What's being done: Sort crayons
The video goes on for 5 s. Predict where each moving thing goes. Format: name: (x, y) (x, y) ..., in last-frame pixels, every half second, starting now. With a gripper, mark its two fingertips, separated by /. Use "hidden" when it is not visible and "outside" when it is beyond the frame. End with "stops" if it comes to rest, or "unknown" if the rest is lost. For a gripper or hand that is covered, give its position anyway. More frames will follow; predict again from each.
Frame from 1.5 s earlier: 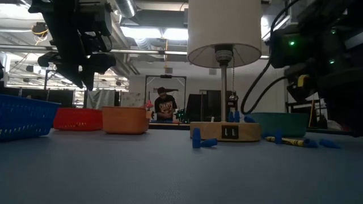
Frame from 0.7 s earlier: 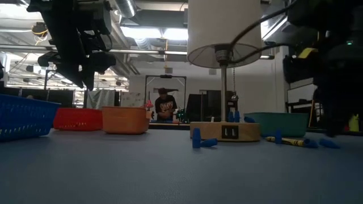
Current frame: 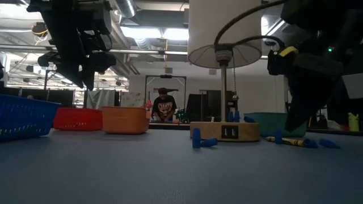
purple pen: (294, 141) (292, 141) (291, 141) (290, 141) (292, 135) (289, 117) (260, 75) (218, 25) (214, 19) (210, 14) (208, 9)
yellow crayon: (286, 142) (291, 143) (295, 143) (294, 144) (286, 144) (281, 144) stops
table lamp with wooden base: (225, 68) (225, 68) (225, 68) (225, 68) (225, 68) (225, 68) (223, 68) (216, 66) stops
blue eraser cap: (278, 137) (268, 138) (259, 140) stops
robot's left gripper: (84, 88)/(92, 89) (84, 88)/(92, 89) (84, 88)/(92, 89) (85, 88)/(92, 89) (104, 86)/(110, 86) (126, 72)/(131, 69) (135, 43)/(136, 36) (145, 25)/(146, 15) (165, 22)/(165, 8) (189, 8)/outside (191, 3)/outside
robot's right gripper: (284, 130)/(285, 131) (283, 142)/(284, 142) (298, 149)/(298, 147) (296, 148)/(296, 147) (297, 147)/(297, 147) (294, 122)/(294, 122) (267, 84)/(267, 86) (211, 22)/(211, 25) (206, 13)/(206, 16) stops

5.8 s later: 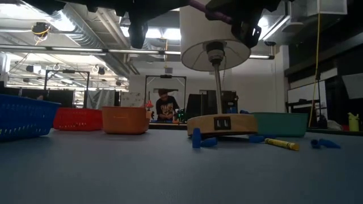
purple pen: (208, 10) (196, 29) (185, 49) (170, 66) (141, 75) (128, 93) hidden hidden hidden hidden hidden
yellow crayon: (281, 144) (281, 144) (281, 144) (281, 144) (281, 144) (281, 144) (281, 144) (283, 144) (286, 144) (282, 144) (273, 131)
blue eraser cap: (256, 139) (256, 139) (256, 139) (256, 139) (256, 139) (256, 139) (256, 139) (256, 139) (253, 140) (241, 140) (237, 140)
robot's left gripper: outside (191, 0)/outside (185, 35)/(185, 34) (169, 54)/(169, 53) (140, 68)/(140, 68) (131, 87)/(131, 88) (129, 91)/(133, 92) (129, 91)/(133, 92) (129, 91)/(134, 92) (130, 90)/(134, 92) (142, 89)/(145, 87)
robot's right gripper: (206, 14)/(206, 18) (215, 7)/(213, 18) (258, 53)/(253, 68) (293, 79)/(287, 89) (289, 75)/(288, 83) (288, 125)/(291, 126) (273, 122)/(282, 125) (270, 129)/(279, 131) (271, 150)/(279, 149) (273, 148)/(273, 148) (268, 138)/(269, 138)

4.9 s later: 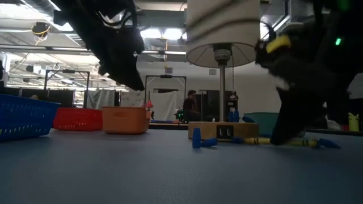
yellow crayon: (281, 142) (244, 88) (222, 56) hidden hidden hidden hidden hidden hidden hidden hidden
robot's left gripper: (139, 90)/(142, 89) (139, 69)/(137, 62) (118, 19)/(108, 1) outside outside outside outside outside outside outside outside
robot's right gripper: (272, 146)/(273, 145) (240, 94)/(241, 94) (193, 38)/(194, 39) outside outside outside outside outside outside outside outside

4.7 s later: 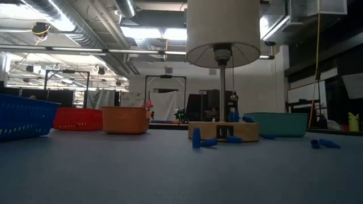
yellow crayon: hidden hidden hidden hidden hidden (69, 44) (49, 62) (31, 74) hidden hidden hidden
robot's left gripper: outside outside outside outside (80, 16)/(80, 16) (77, 24)/(77, 23) (68, 35)/(68, 35) (35, 62)/(35, 62) (22, 70)/(22, 67) (71, 51)/(70, 46) (99, 47)/(99, 47)
robot's right gripper: outside outside (296, 19)/(295, 20) (302, 35)/(301, 36) (300, 24)/(300, 24) (281, 54)/(281, 54) (281, 70)/(281, 70) (281, 74)/(281, 75) (281, 75)/(281, 75) (282, 69)/(282, 69) (284, 57)/(284, 57)

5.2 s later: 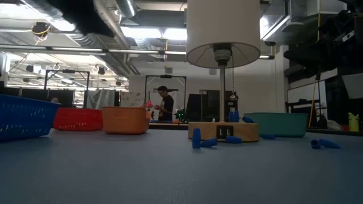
robot's left gripper: (112, 38)/(112, 38) (128, 41)/(128, 41) (108, 66)/(108, 66) (97, 52)/(97, 52) (95, 41)/(95, 41) (95, 40)/(95, 40) (95, 47)/(95, 47) (95, 51)/(95, 51) stops

